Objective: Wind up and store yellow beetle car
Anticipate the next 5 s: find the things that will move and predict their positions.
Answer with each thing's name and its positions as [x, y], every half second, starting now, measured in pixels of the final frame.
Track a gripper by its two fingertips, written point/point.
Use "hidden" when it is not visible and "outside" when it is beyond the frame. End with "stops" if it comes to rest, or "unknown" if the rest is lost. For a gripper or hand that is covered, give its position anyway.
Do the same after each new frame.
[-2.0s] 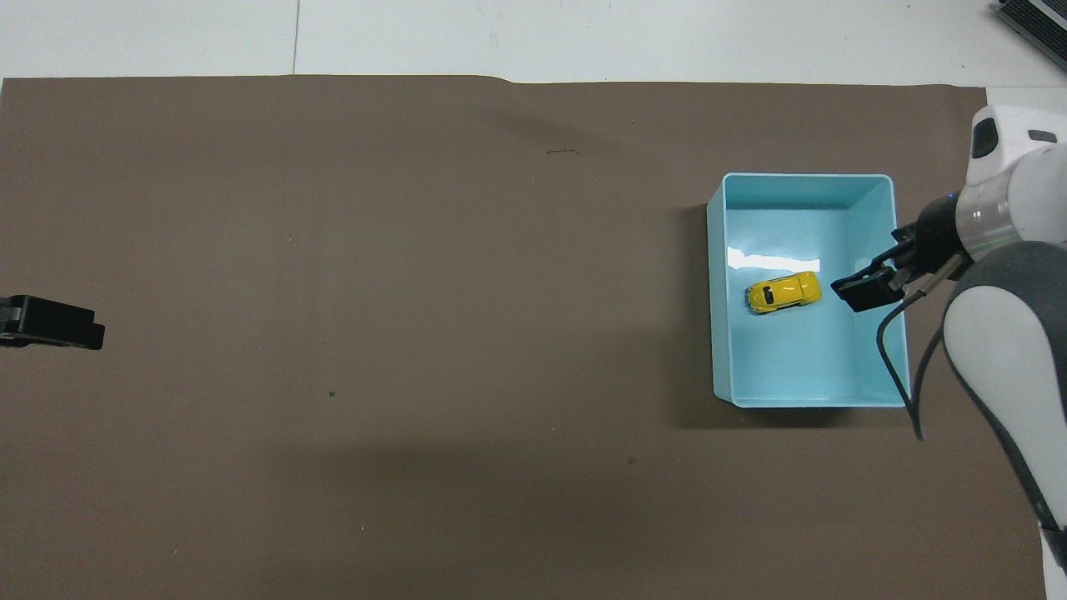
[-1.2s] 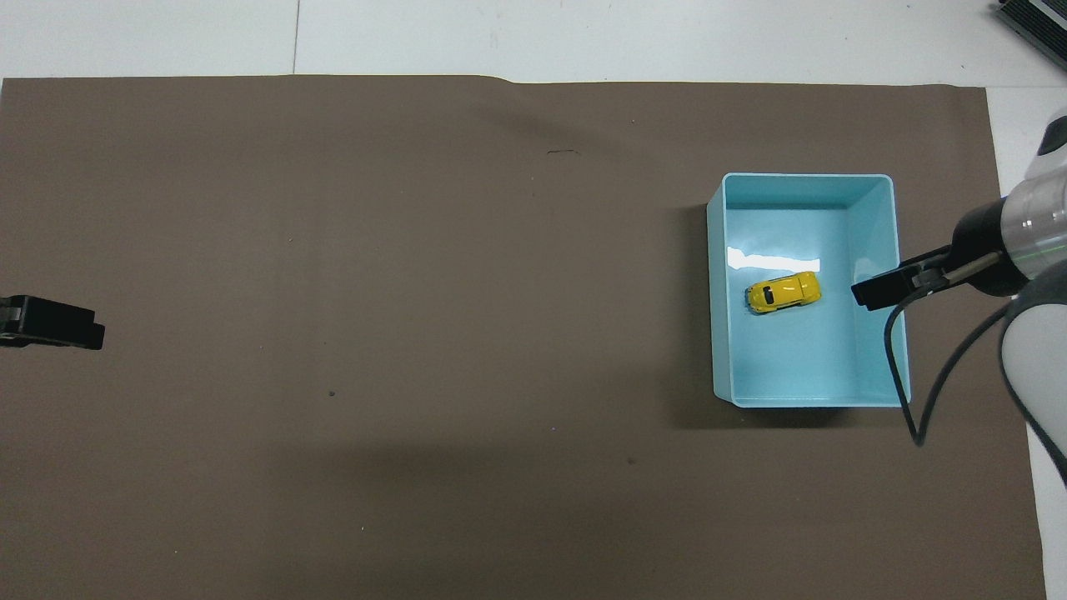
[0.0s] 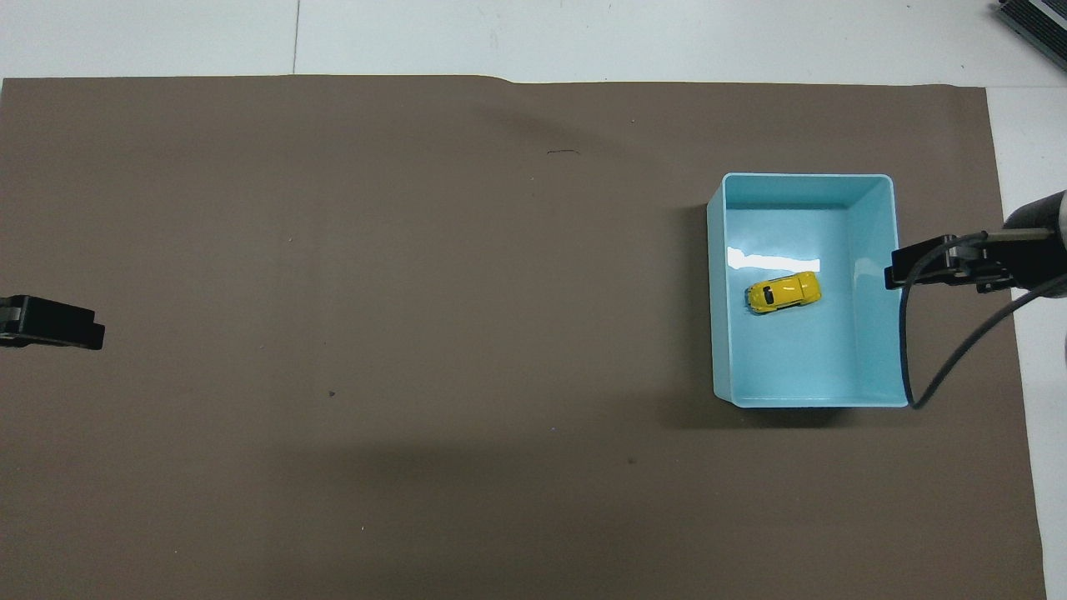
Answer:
robot's right gripper: [978, 281]/[892, 278] [993, 286]/[906, 280] [1007, 288]/[920, 279] [1011, 289]/[923, 277] [1022, 289]/[933, 277] [1026, 291]/[937, 278] [1031, 296]/[942, 283] [1045, 296]/[953, 283] stops

